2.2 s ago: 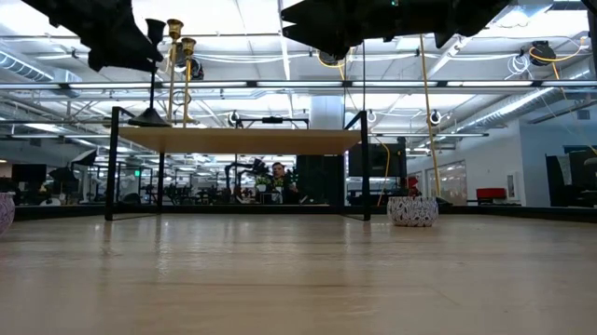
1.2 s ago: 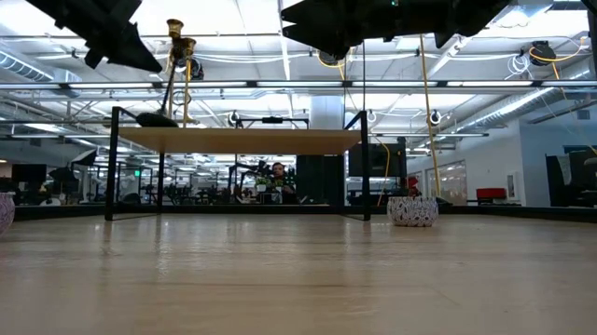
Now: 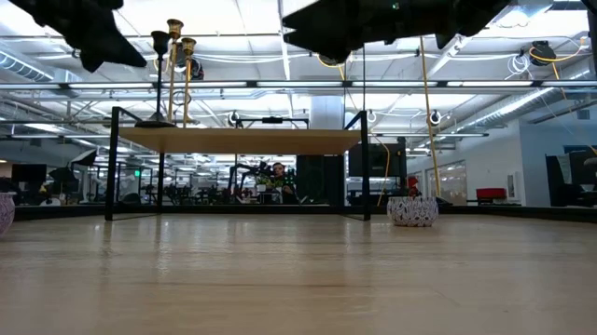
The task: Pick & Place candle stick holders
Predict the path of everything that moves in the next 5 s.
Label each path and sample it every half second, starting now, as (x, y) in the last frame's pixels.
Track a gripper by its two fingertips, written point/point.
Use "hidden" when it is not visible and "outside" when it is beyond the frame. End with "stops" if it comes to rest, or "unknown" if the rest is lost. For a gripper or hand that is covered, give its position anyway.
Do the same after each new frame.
dark-speckled round candle holder: (412, 211) (412, 211) (412, 211) (412, 211) (412, 206) (358, 118) (325, 75) (326, 97) (328, 118) (331, 128) (328, 128)
robot's left gripper: (146, 66)/(146, 65) (136, 54)/(136, 54) (138, 57)/(138, 56) (140, 58)/(139, 57) (140, 58)/(140, 57) (141, 57)/(140, 56) (155, 28)/(155, 27) (154, 30)/(154, 29) stops
robot's right gripper: (287, 26)/(287, 40) (346, 107)/(338, 113) (416, 155)/(408, 155) (432, 190)/(424, 187) (429, 197)/(428, 197) (370, 122)/(370, 122) (312, 31)/(312, 31) (319, 95)/(319, 95) (325, 103)/(325, 103) (327, 112)/(328, 113) (314, 103)/(316, 105)

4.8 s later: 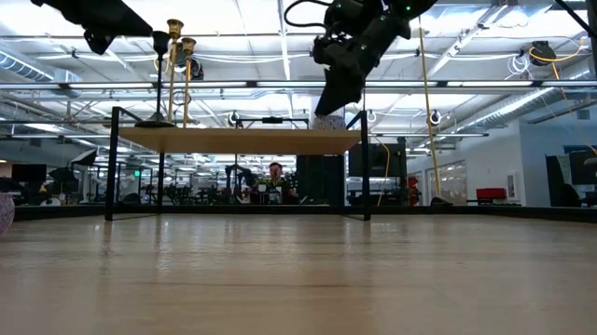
pink round candle holder: (2, 214) (2, 214) (2, 214) (2, 214) (2, 212) (33, 178) (113, 115) (199, 78) (243, 86) (253, 96) (265, 101)
robot's left gripper: (152, 33)/(152, 33) (127, 38)/(127, 38) (48, 127)/(45, 124) (18, 172)/outside (1, 203)/outside (14, 206)/(12, 206) (160, 95)/(160, 94) (223, 51)/(223, 51) (236, 89)/(236, 89) (245, 93)/(246, 93) (255, 103)/(255, 103)
robot's right gripper: (322, 109)/(323, 110) (304, 81)/(305, 84) (297, 55)/(296, 61) (293, 53)/(294, 59) (293, 53)/(294, 58) (293, 53)/(294, 58) (295, 56)/(296, 61) (321, 99)/(320, 103) (325, 99)/(322, 103) (336, 106)/(331, 111) (349, 115)/(341, 120)

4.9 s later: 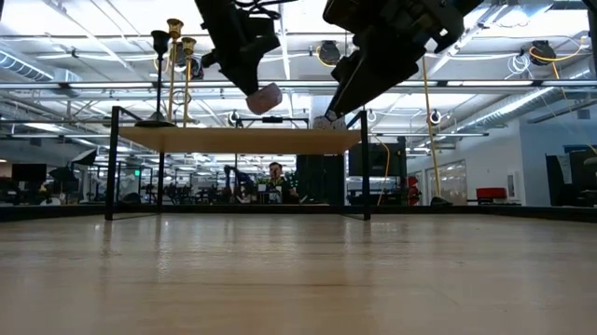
pink round candle holder: (264, 99) (267, 112) (265, 126) stops
pale grey round candle holder: hidden hidden hidden hidden hidden hidden hidden hidden hidden (524, 146) (394, 116)
robot's left gripper: (255, 98)/(255, 98) (258, 113)/(258, 113) (255, 116)/(255, 116) (250, 57)/(250, 57) outside outside (213, 0)/outside (214, 0)/outside (214, 0)/outside (205, 6)/(205, 6) outside
robot's right gripper: (348, 116)/(340, 120) (350, 115)/(341, 120) (350, 116)/(341, 120) (343, 115)/(337, 118) (415, 102)/(401, 108) outside/(578, 122) outside outside outside (436, 127)/(436, 127) (300, 57)/(300, 57)

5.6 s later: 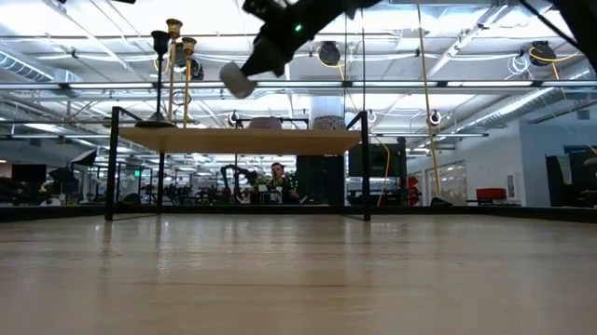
pale grey round candle holder: (238, 80) (222, 117) (226, 119) (226, 122) (227, 126) stops
robot's left gripper: outside (135, 2)/(136, 1) (135, 2)/(136, 1) (135, 2)/(136, 1) (135, 2)/(136, 1) (135, 2)/(136, 1) (136, 1)/(136, 0) (136, 3)/(136, 2) (129, 35)/(129, 34) outside (152, 32)/(150, 31)
robot's right gripper: (247, 73)/(247, 73) (234, 109)/(234, 109) (237, 111)/(237, 110) (237, 111)/(237, 110) (235, 113)/(238, 108) (234, 92)/(239, 85) (279, 53)/(278, 52) (355, 30)/(354, 31) (416, 33)/(416, 33) (422, 27)/(422, 27) (423, 28)/(423, 28)

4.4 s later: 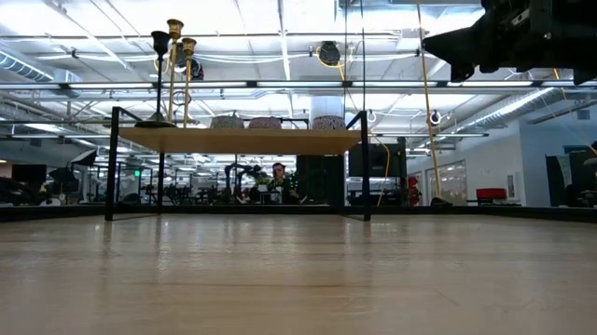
robot's left gripper: outside (149, 15)/(147, 14) (148, 56)/(147, 56) (150, 74)/(149, 74) (156, 91)/(155, 91) (157, 91)/(156, 90) (156, 96)/(155, 95) (157, 96)/(156, 95) (157, 91)/(156, 90) stops
robot's right gripper: (422, 33)/(422, 33) (423, 29)/(423, 29) (425, 42)/(424, 43) (432, 61)/(429, 62) (443, 51)/(437, 56) (454, 65)/(447, 70) stops

